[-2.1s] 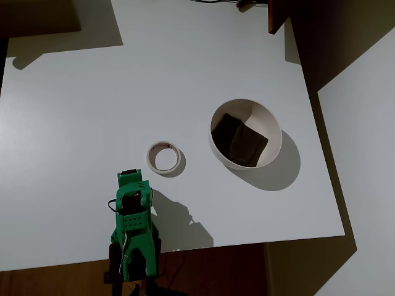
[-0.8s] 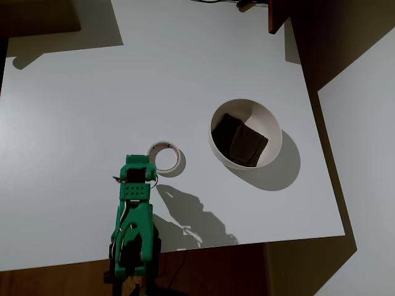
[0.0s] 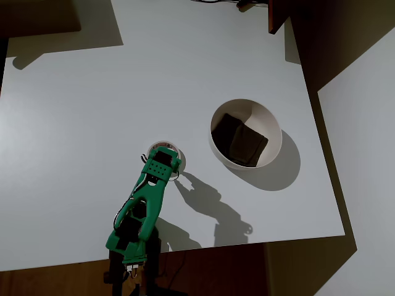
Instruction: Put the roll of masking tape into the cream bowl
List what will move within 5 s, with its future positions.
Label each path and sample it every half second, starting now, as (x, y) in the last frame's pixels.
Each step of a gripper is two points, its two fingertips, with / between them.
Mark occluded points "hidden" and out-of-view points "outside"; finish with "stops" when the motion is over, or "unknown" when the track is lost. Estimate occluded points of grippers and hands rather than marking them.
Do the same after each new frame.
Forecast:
roll of masking tape: (164, 157) (164, 157) (164, 157) (163, 157) (162, 156) (157, 151) (161, 141) (173, 135) (211, 122) (257, 118) (258, 122)
gripper: (164, 168)/(168, 160) (161, 171)/(164, 163) (159, 170)/(163, 162) (157, 174)/(161, 165) (154, 172)/(157, 165) (153, 170)/(154, 168) (155, 159)/(156, 157) (166, 153)/(167, 151) (202, 136)/(204, 135) (248, 128)/(250, 126) (249, 133)/(251, 132)

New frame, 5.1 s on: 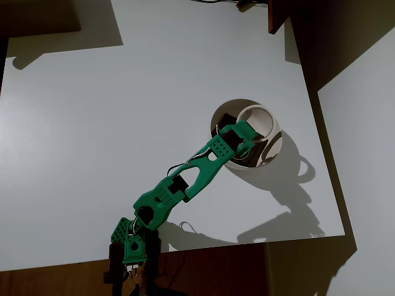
roll of masking tape: (256, 123) (248, 133) (243, 138) stops
gripper: (247, 135)/(249, 133) (240, 143)/(242, 142) (245, 140)/(260, 129) (252, 137)/(252, 137) (236, 120)/(236, 120) (184, 110)/(184, 110) (134, 130)/(134, 130) (130, 146)/(130, 146) (131, 160)/(131, 160) (131, 172)/(131, 172) (133, 177)/(133, 177)

